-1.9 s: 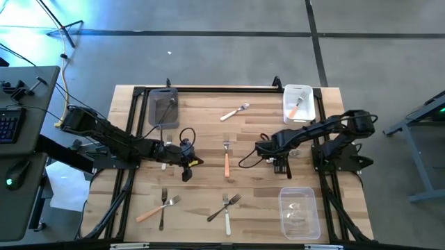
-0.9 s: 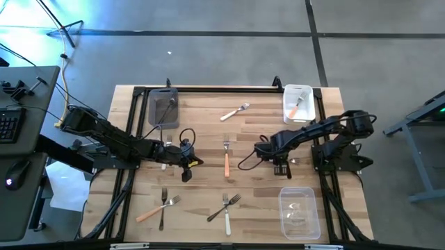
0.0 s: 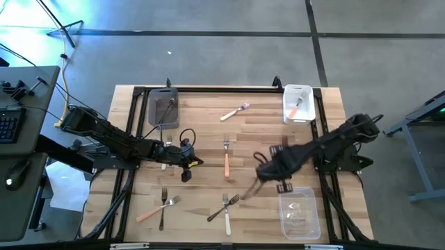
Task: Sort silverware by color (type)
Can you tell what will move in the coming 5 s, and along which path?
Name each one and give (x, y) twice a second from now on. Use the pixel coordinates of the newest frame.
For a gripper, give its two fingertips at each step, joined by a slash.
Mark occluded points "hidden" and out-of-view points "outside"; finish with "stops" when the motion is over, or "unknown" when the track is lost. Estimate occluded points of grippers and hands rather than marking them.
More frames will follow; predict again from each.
white-handled fork: hidden hidden (309, 201) hidden hidden hidden hidden (300, 212) stops
robot's left gripper: (203, 163)/(203, 163) (203, 162)/(203, 162) (203, 163)/(203, 163) (202, 163)/(202, 163) (202, 164)/(202, 164) (202, 164)/(202, 164) (202, 164)/(202, 164) (202, 164)/(202, 164) (196, 147)/(196, 147) (172, 129)/(173, 129) (165, 123)/(165, 124)
robot's right gripper: (277, 174)/(277, 171) (298, 200)/(296, 198) (306, 208)/(303, 206) (301, 213)/(299, 212) (296, 218)/(293, 216) (293, 218)/(291, 216) (295, 205)/(294, 203) (269, 173)/(269, 173) (252, 137)/(252, 137) (252, 109)/(252, 109) (256, 99)/(256, 99)

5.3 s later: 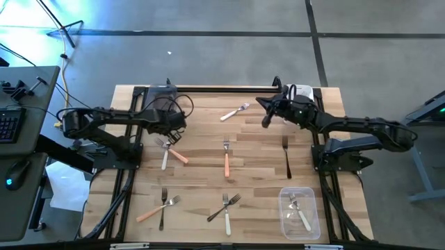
dark metal fork: (286, 157) (286, 157) (286, 157) (286, 157) (286, 157) (266, 148) (243, 139) (221, 136) (203, 137) stops
robot's left gripper: (168, 127)/(168, 127) (203, 137)/(203, 137) (202, 143)/(202, 143) (203, 146)/(203, 146) (203, 146)/(203, 146) (203, 146)/(203, 146) (200, 144)/(200, 144) (192, 140)/(192, 140) (186, 138)/(186, 138) stops
robot's right gripper: (256, 98)/(256, 98) (264, 118)/(264, 118) (285, 140)/(285, 140) (286, 149)/(291, 147) (284, 154)/(286, 153) (264, 146)/(264, 146) (239, 133)/(239, 132) (214, 131)/(215, 131) (201, 133)/(201, 133) (201, 134)/(203, 132) (209, 130)/(211, 128)

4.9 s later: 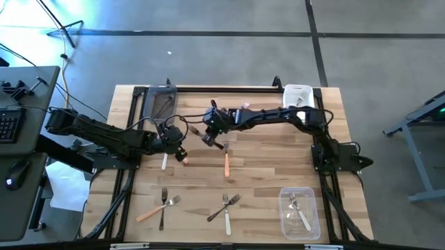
dark metal fork: (206, 138) (205, 140) (205, 140) (205, 140) (205, 140) (205, 140) (204, 138) (200, 136) (193, 127) hidden hidden
robot's left gripper: (186, 137)/(186, 137) (190, 139)/(190, 139) (192, 139)/(192, 139) (196, 140)/(197, 141) (203, 138)/(203, 142) (206, 136)/(203, 142) (203, 136)/(200, 140) (197, 132)/(197, 132) (193, 122)/(193, 122) (175, 103)/(175, 103) (184, 115)/(184, 115)
robot's right gripper: (206, 131)/(208, 127) (217, 137)/(217, 136) (211, 148)/(211, 148) (224, 123)/(224, 123) (246, 109)/(246, 109) stops

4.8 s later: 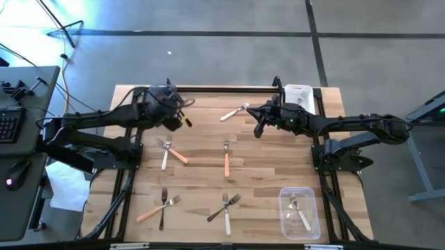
dark metal fork: hidden (190, 130) (195, 135) (195, 136) (195, 137) (195, 137) (195, 137) (195, 137) (194, 131) (186, 111) (174, 105)
robot's left gripper: (177, 105)/(177, 105) (188, 127)/(188, 127) (196, 132)/(196, 132) (199, 132)/(195, 133) (194, 126)/(193, 131) (191, 132)/(195, 135) (191, 133)/(196, 135) (194, 132)/(198, 134) (196, 129)/(196, 129) (195, 107)/(196, 107) (170, 92)/(170, 92)

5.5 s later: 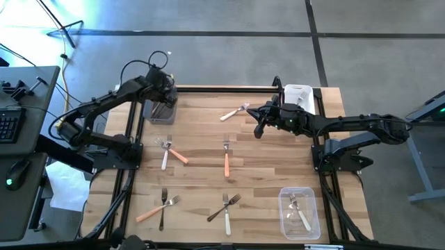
robot's left gripper: (165, 95)/(165, 95) (165, 99)/(165, 99) (165, 101)/(165, 101) (161, 95)/(166, 98) (180, 101)/(180, 101) (188, 117)/(188, 117) stops
robot's right gripper: (247, 110)/(247, 110) (247, 109)/(247, 109) (247, 110)/(247, 109) (247, 109)/(247, 109) (247, 114)/(247, 114) (244, 131)/(244, 131) (231, 143)/(231, 143) (224, 151)/(229, 147) (225, 151)/(230, 148) (228, 150)/(231, 149) (227, 148)/(227, 148)

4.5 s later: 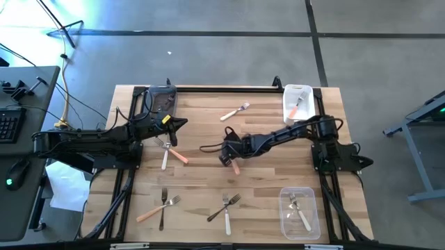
orange-handled fork: (232, 156) (233, 155) (235, 155) (236, 154) (239, 152) (244, 146) (246, 141) (247, 137) (248, 132) (265, 113) (287, 102)
robot's right gripper: (228, 150)/(231, 149) (227, 148)/(227, 148) (228, 151)/(230, 148) (229, 152)/(232, 148) (231, 151)/(233, 148) (234, 143)/(234, 143) (249, 128)/(250, 127) (242, 143)/(246, 138) (242, 139)/(243, 139) (254, 114)/(254, 114) (291, 96)/(292, 95)

